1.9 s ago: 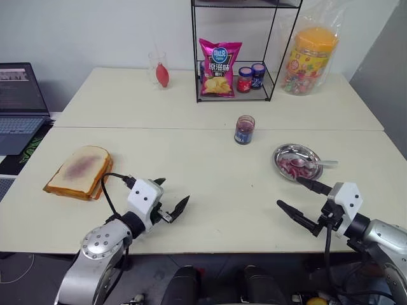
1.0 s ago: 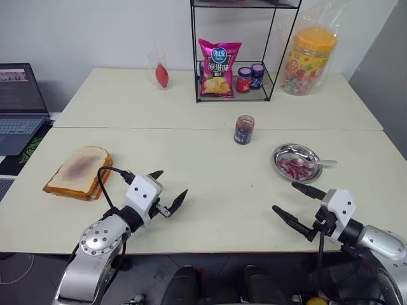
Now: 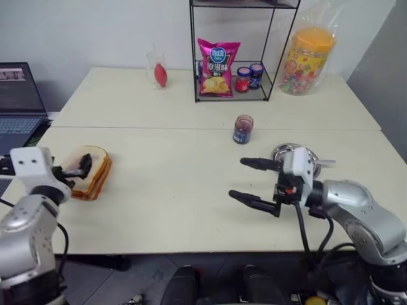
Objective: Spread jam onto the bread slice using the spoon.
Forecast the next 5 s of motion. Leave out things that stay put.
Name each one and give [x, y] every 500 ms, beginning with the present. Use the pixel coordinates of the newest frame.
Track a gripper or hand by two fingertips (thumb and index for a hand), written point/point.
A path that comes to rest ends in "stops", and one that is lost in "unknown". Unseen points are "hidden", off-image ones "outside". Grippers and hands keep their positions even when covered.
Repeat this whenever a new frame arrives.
white bread slice with purple stain: [78, 172] [78, 172] [78, 172] [78, 172] [77, 171] [106, 171] [176, 176] [212, 178] [219, 178] stops
left gripper: [53, 159]/[88, 154] [53, 182]/[69, 160] [67, 183]/[82, 160] [70, 181]/[77, 166] [75, 179]/[72, 169] [104, 179]/[100, 168] [170, 188]/[169, 171] [207, 191]/[206, 172] [201, 187]/[206, 174] [198, 179]/[207, 176] [222, 169]/[231, 182]
right gripper: [240, 161]/[229, 193] [228, 156]/[217, 187] [228, 155]/[216, 187] [226, 155]/[215, 187] [226, 155]/[214, 188] [233, 161]/[223, 193] [251, 174]/[242, 207] [260, 181]/[250, 214] [264, 177]/[252, 209] [277, 170]/[265, 198] [301, 160]/[294, 180]

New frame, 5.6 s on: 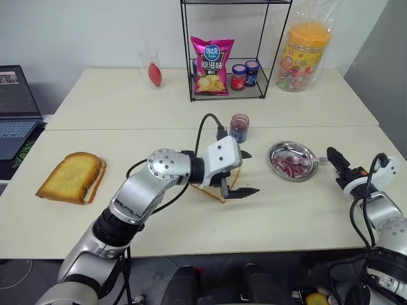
metal spoon: [307, 160] [307, 160] [307, 160] [306, 152] [305, 138] [308, 140] [289, 101] [259, 102] [248, 110] [240, 116] [236, 121]
left gripper: [252, 156]/[259, 190] [253, 154]/[261, 188] [254, 153]/[261, 186] [243, 151]/[252, 183] [224, 147]/[236, 177] [204, 141]/[218, 167] [184, 135]/[201, 158] [186, 134]/[204, 156] [188, 132]/[207, 154] [191, 128]/[210, 151] [189, 128]/[209, 151]
right gripper: [330, 149]/[329, 158] [323, 146]/[324, 157] [318, 145]/[321, 157] [320, 138]/[320, 147] [324, 125]/[323, 133] [326, 127]/[325, 134] [309, 82]/[308, 90] [269, 82]/[269, 89] [253, 91]/[254, 97] [240, 97]/[243, 103] [235, 107]/[237, 111]

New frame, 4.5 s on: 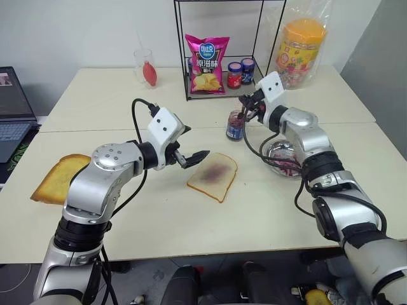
right gripper: [240, 97]/[243, 103] [235, 107]/[237, 111] [237, 106]/[238, 111] [243, 100]/[245, 106] [244, 98]/[245, 104] [244, 97]/[245, 103] [247, 97]/[248, 104] [239, 97]/[240, 103] [239, 103]/[241, 109] [242, 103]/[243, 109] [245, 101]/[246, 107]

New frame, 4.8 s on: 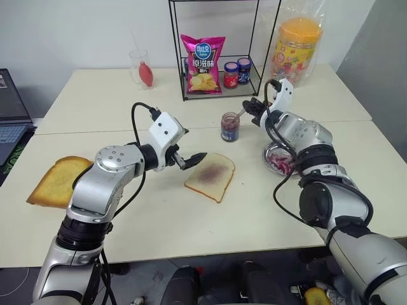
metal spoon: [238, 116] [239, 114] [241, 111] [243, 109] [244, 108] [247, 108] [248, 108] [232, 119] [219, 149] [213, 165] [213, 166]
left gripper: [189, 131]/[207, 153] [187, 127]/[207, 148] [186, 123]/[205, 144] [186, 122]/[206, 143] [187, 121]/[208, 142] [189, 120]/[209, 141] [191, 119]/[212, 140] [176, 148]/[195, 171] [168, 167]/[187, 190] [169, 174]/[187, 198] [172, 176]/[188, 201]
right gripper: [244, 102]/[245, 108] [247, 99]/[248, 106] [250, 97]/[251, 103] [253, 95]/[254, 101] [256, 94]/[257, 100] [260, 94]/[261, 101] [263, 95]/[263, 101] [248, 103]/[249, 109] [228, 130]/[230, 136] [216, 147]/[218, 152] [218, 147]/[220, 153]

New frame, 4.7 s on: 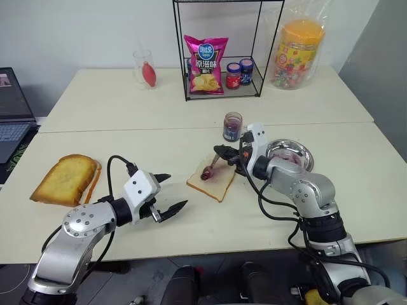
metal spoon: [212, 165] [214, 166] [217, 167] [212, 168] [219, 159] [225, 156] [211, 172] [220, 164] [236, 150] [263, 136] [308, 152]
golden toast slice: [317, 299] hidden hidden hidden [317, 299] [317, 299] [365, 290] [391, 283] [375, 273] [402, 290] hidden
left gripper: [171, 175]/[188, 200] [172, 177]/[188, 202] [173, 178]/[188, 203] [172, 179]/[188, 204] [172, 177]/[188, 203] [172, 177]/[188, 203] [172, 177]/[188, 203] [173, 177]/[189, 203] [176, 173]/[192, 199] [195, 156]/[208, 187] [238, 156]/[247, 189]
right gripper: [215, 147]/[217, 152] [221, 147]/[222, 153] [226, 148]/[227, 154] [222, 150]/[223, 156] [228, 142]/[229, 149] [236, 139]/[237, 146] [219, 154]/[221, 160] [231, 147]/[231, 152] [248, 135]/[249, 141] [281, 119]/[281, 126] [326, 140]/[326, 147]
human hand: outside outside outside outside outside outside outside [401, 274]/[390, 261] [387, 274]/[379, 260] outside outside

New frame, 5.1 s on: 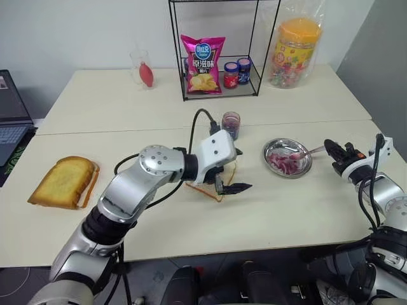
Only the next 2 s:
metal spoon: [308, 152] [306, 156] [303, 160] stops
left gripper: [243, 153]/[252, 186] [244, 149]/[254, 181] [244, 146]/[254, 177] [242, 144]/[252, 175] [194, 149]/[206, 178]
right gripper: [327, 140]/[326, 147] [320, 144]/[320, 151] [315, 147]/[315, 154] [325, 146]/[312, 149] [329, 147]/[308, 155]

